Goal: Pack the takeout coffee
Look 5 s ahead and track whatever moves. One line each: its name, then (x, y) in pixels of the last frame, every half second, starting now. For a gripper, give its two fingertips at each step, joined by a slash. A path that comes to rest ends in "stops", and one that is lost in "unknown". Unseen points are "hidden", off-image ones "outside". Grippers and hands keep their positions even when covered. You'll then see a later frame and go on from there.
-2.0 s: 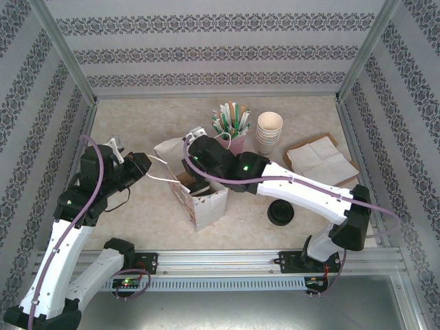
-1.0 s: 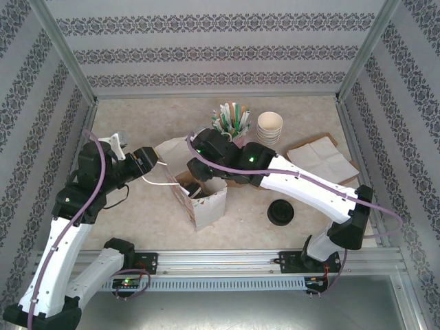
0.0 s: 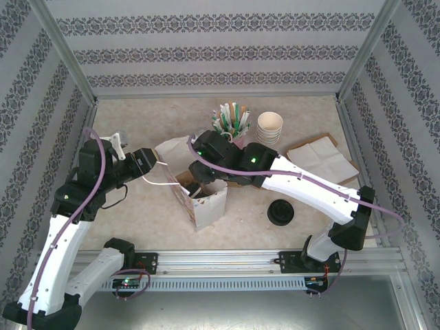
white paper bag: (195, 181) (199, 178) (202, 175) (203, 173) (203, 173) (200, 173) (201, 173) (200, 174) (198, 176) (199, 177) (202, 178)
black lidded coffee cup: (197, 192) (200, 189) (202, 187) (201, 184) (201, 184) (200, 184) (201, 184) (201, 184) (201, 186) (201, 181) (200, 173)
brown pulp cup carrier: (195, 189) (199, 188) (203, 187) stops
robot's left gripper: (144, 159)/(154, 155) (144, 161)/(155, 157) (147, 162)/(154, 159) (152, 164)/(152, 164) (148, 168)/(148, 167) (139, 166)/(146, 161) (140, 159)/(153, 150) (141, 151)/(154, 143) (140, 150)/(153, 141) (140, 148)/(152, 141) (140, 146)/(152, 140)
robot's right gripper: (195, 169)/(204, 164) (207, 180)/(215, 176) (202, 179)/(209, 175) (191, 164)/(200, 160) (189, 166)/(202, 161) (195, 175)/(211, 169) (193, 177)/(213, 171) (188, 178)/(211, 173) (190, 183)/(210, 179) (190, 177)/(206, 173) (185, 155)/(203, 151)

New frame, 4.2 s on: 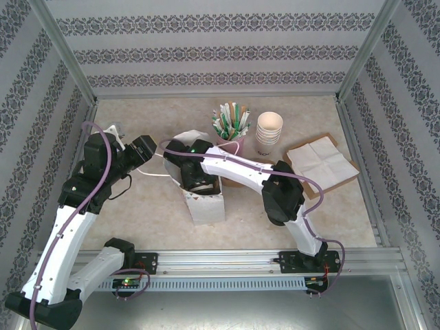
black lidded coffee cup: (201, 186) (201, 178) (200, 170) (201, 158) (200, 149) (198, 144) (197, 142) (197, 142) (197, 141) (197, 141) (197, 135)
robot's left gripper: (139, 149)/(153, 141) (140, 147)/(151, 141) (142, 146)/(154, 141) (157, 143)/(174, 150) (170, 143)/(184, 158) (184, 142)/(198, 163) (196, 143)/(207, 162) (198, 143)/(207, 158) (199, 144)/(208, 157) (199, 146)/(207, 158) (188, 134)/(199, 150)
robot's right gripper: (192, 182)/(207, 178) (187, 168)/(204, 164) (187, 147)/(205, 143) (190, 136)/(208, 133) (193, 122)/(212, 120) (189, 119)/(209, 116) (189, 118)/(209, 115) (191, 117)/(211, 115) (194, 119)/(213, 117) (194, 120)/(213, 119) (216, 132)/(244, 125)

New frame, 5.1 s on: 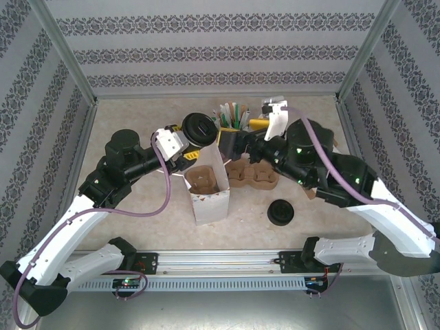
black lidded coffee cup: (197, 134) (198, 137) (199, 140) (199, 140) (201, 140) (205, 144) (199, 156) (199, 159) (203, 166) (203, 175) (208, 179)
robot's left gripper: (188, 133)/(198, 150) (188, 131)/(197, 150) (191, 132)/(199, 151) (193, 133)/(200, 153) (191, 127)/(203, 160) (160, 134)/(181, 164) (144, 143)/(163, 146) (148, 148)/(160, 148) (159, 153)/(162, 153) (167, 156)/(167, 156) (168, 157)/(168, 157)
robot's right gripper: (221, 131)/(249, 123) (212, 151)/(232, 138) (202, 150)/(224, 134) (200, 150)/(219, 136) (201, 150)/(219, 137) (205, 149)/(225, 140) (194, 158)/(214, 152) (191, 158)/(211, 153) (195, 163)/(214, 158) (196, 173)/(215, 168) (200, 175)/(218, 171)

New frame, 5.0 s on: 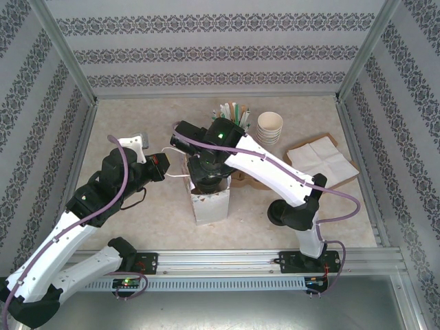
black lidded coffee cup: (208, 179) (207, 179) (206, 180) (206, 181) (204, 184) (207, 186) (209, 188) (210, 189) (210, 190) (210, 191) (212, 195)
robot's left gripper: (168, 157)/(168, 157) (164, 159)/(165, 158) (161, 161)/(161, 161) (161, 163)/(161, 163) stops
robot's right gripper: (200, 175)/(218, 171) (198, 173)/(216, 169) (201, 175)/(218, 171) (199, 180)/(216, 176) (199, 187)/(216, 182) (207, 196)/(224, 191) (207, 195)/(224, 191) (207, 194)/(224, 190) (205, 196)/(221, 193) (205, 198)/(222, 195) (206, 201)/(223, 198)

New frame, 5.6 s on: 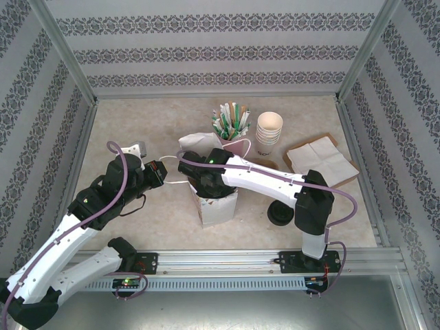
robot's left gripper: (164, 166)/(165, 166) (164, 167)/(164, 167) (165, 167)/(165, 167) (163, 167)/(164, 167) (162, 167)/(162, 167) (160, 166)/(160, 166) (157, 163)/(157, 163) stops
robot's right gripper: (206, 201)/(223, 198) (201, 194)/(224, 190) (196, 178)/(221, 174) (199, 164)/(222, 160) (206, 156)/(229, 150) (248, 120)/(273, 119) (259, 109)/(268, 109) (235, 114)/(243, 113) (229, 120)/(237, 117) (234, 121)/(240, 119) (237, 122)/(238, 122)

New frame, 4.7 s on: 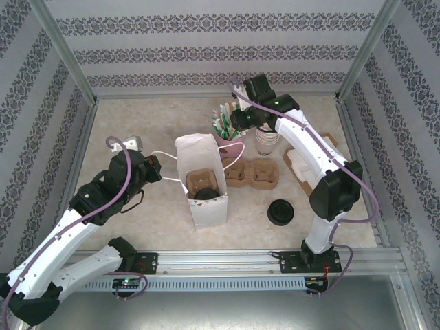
green wrapped straw: (236, 124) (244, 110) (248, 108) (226, 145) (211, 174) (208, 179) stops
white paper napkin: (322, 164) (322, 164) (322, 164) (322, 164) (322, 164) (322, 164) (322, 164) (322, 164) (321, 155) (299, 122) (198, 128)
robot's right gripper: (234, 122)/(239, 121) (240, 110)/(241, 110) (283, 92)/(284, 92) (233, 143)/(234, 143) (206, 149)/(225, 138) (317, 136)/(333, 141) (316, 156)/(328, 163) (316, 162)/(324, 167) (322, 163)/(322, 164) (313, 120)/(313, 120) (207, 136)/(207, 135)

